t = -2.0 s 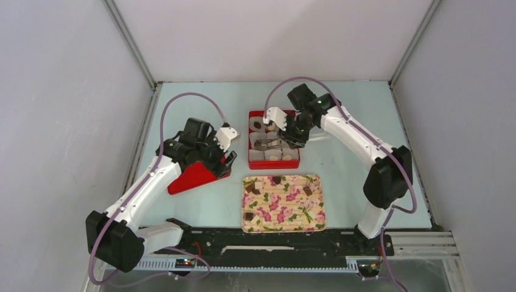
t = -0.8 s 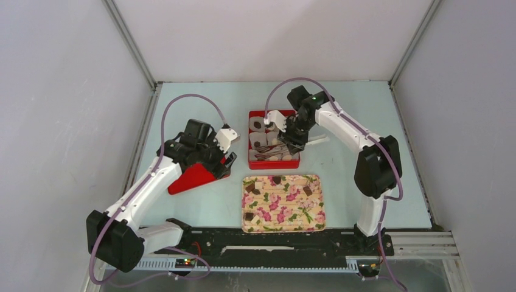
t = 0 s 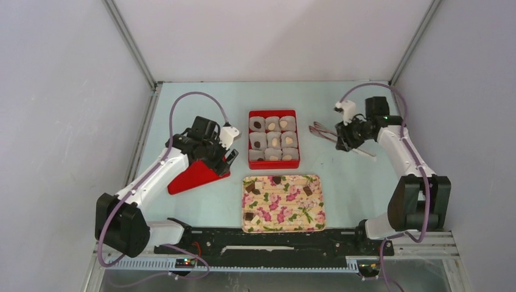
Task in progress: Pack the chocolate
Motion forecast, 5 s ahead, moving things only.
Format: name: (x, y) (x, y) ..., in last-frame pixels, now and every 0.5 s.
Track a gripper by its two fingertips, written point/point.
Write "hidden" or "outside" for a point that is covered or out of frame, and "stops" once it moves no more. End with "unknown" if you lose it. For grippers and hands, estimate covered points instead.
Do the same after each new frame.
metal tongs: (340, 140) (361, 140) (360, 142) (358, 148) stops
robot's left gripper: (215, 158)/(228, 170) (217, 156)/(230, 168) (216, 156)/(229, 168) (215, 156)/(228, 168) (220, 160)/(229, 171) (216, 182)/(219, 189) (217, 184)/(217, 184) (232, 169)/(232, 169) (206, 174)/(211, 186) (202, 184)/(202, 184) (203, 178)/(203, 178)
robot's right gripper: (337, 147)/(343, 143) (356, 146)/(363, 145) (356, 149)/(363, 148) (352, 156)/(364, 155) (355, 136)/(376, 134) (345, 133)/(363, 131) (339, 133)/(358, 128) (338, 133)/(356, 128) (335, 134)/(353, 127) stops

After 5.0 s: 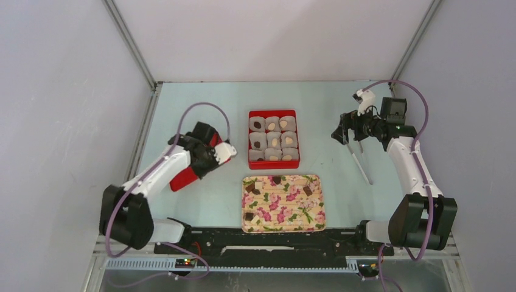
red lid: (198, 161) (231, 144) (269, 119) (296, 116) (304, 118) (304, 119) (300, 117) (299, 118) (286, 128) (282, 139) (283, 147)
robot's left gripper: (204, 174)/(204, 174) (233, 155)/(233, 155) (273, 113)/(273, 113) (294, 111)/(294, 111) (302, 112)/(302, 112) (303, 108)/(303, 108) (292, 107)/(289, 104) (287, 112)/(283, 106) (273, 119)/(271, 112) (263, 135)/(266, 128) (258, 136)/(263, 131)
robot's right gripper: (332, 135)/(350, 127) (328, 136)/(344, 127) (327, 134)/(342, 127) (324, 125)/(326, 130) (313, 120)/(309, 129) (306, 124)/(302, 130) (311, 124)/(307, 130) (313, 123)/(310, 129) (304, 126)/(303, 130) (296, 126)/(295, 130) (293, 127)/(293, 132)

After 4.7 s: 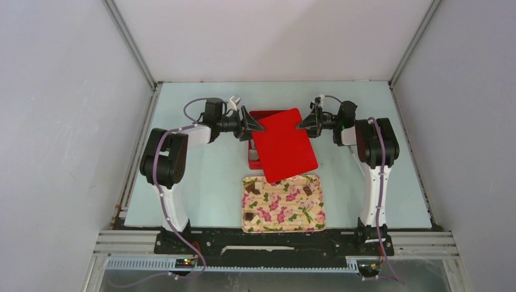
robot's left gripper: (260, 135)/(264, 129) (257, 131)/(262, 127) (252, 117)/(258, 115) (226, 112)/(238, 110) (226, 125)/(243, 121) (241, 139)/(256, 136) (246, 136)/(262, 135) (250, 134)/(264, 133) (251, 135)/(265, 133) (253, 137)/(266, 136) (255, 138)/(267, 136)
robot's right gripper: (295, 127)/(295, 132) (293, 126)/(295, 129) (292, 122)/(294, 124) (293, 122)/(294, 123) (300, 117)/(308, 122) (303, 125)/(313, 129) (337, 106)/(354, 113) (322, 127)/(331, 132) (309, 135)/(315, 137) (305, 135)/(307, 136) (303, 135)/(305, 136)

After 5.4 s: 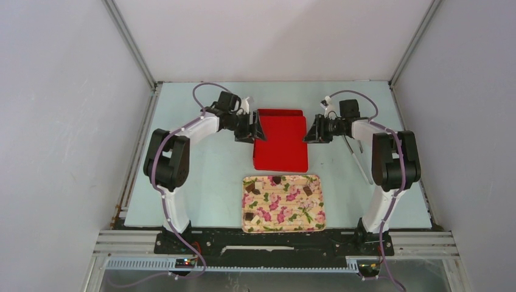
red lid: (281, 144) (280, 146) (280, 148) (280, 145) (281, 143) (283, 141) (284, 141) (286, 141) (287, 139) (287, 131) (286, 127)
red box with paper cups: (279, 139) (279, 139) (279, 139) (279, 139) (281, 138) (284, 138) (284, 138) (285, 138) (286, 137) (287, 135) (286, 131)
robot's left gripper: (255, 142)/(266, 140) (255, 144)/(265, 142) (256, 143)/(266, 141) (253, 137)/(262, 136) (255, 127)/(264, 127) (255, 121)/(265, 122) (248, 128)/(259, 128) (253, 142)/(263, 141) (260, 135)/(267, 135) (260, 126)/(267, 126) (261, 124)/(269, 123)
robot's right gripper: (303, 140)/(307, 141) (303, 145)/(305, 146) (301, 142)/(303, 142) (301, 139)/(303, 139) (300, 135)/(303, 135) (303, 133)/(307, 134) (310, 129)/(315, 130) (305, 133)/(313, 135) (304, 136)/(311, 138) (303, 129)/(310, 130) (301, 124)/(307, 125)

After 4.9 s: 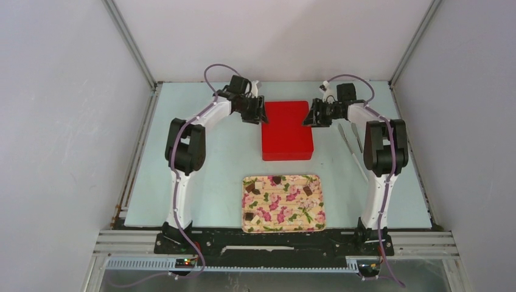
red lid: (287, 127) (279, 133) (269, 141) (268, 135) stops
red box with paper cups: (287, 131) (279, 137) (269, 145) (268, 139) stops
robot's left gripper: (260, 123)/(268, 123) (256, 134)/(263, 131) (244, 142)/(250, 138) (243, 133)/(250, 129) (243, 133)/(250, 129) (242, 131)/(249, 128) (251, 89)/(253, 88) (255, 109)/(256, 107) (252, 109)/(253, 106) (261, 138)/(263, 135) (237, 128)/(250, 127)
robot's right gripper: (302, 125)/(309, 126) (296, 129)/(301, 130) (286, 139)/(291, 141) (284, 128)/(291, 129) (289, 92)/(289, 92) (280, 108)/(280, 108) (281, 109)/(281, 109) (278, 111)/(279, 111) (282, 114)/(282, 114) (278, 140)/(279, 140) (296, 129)/(299, 130)

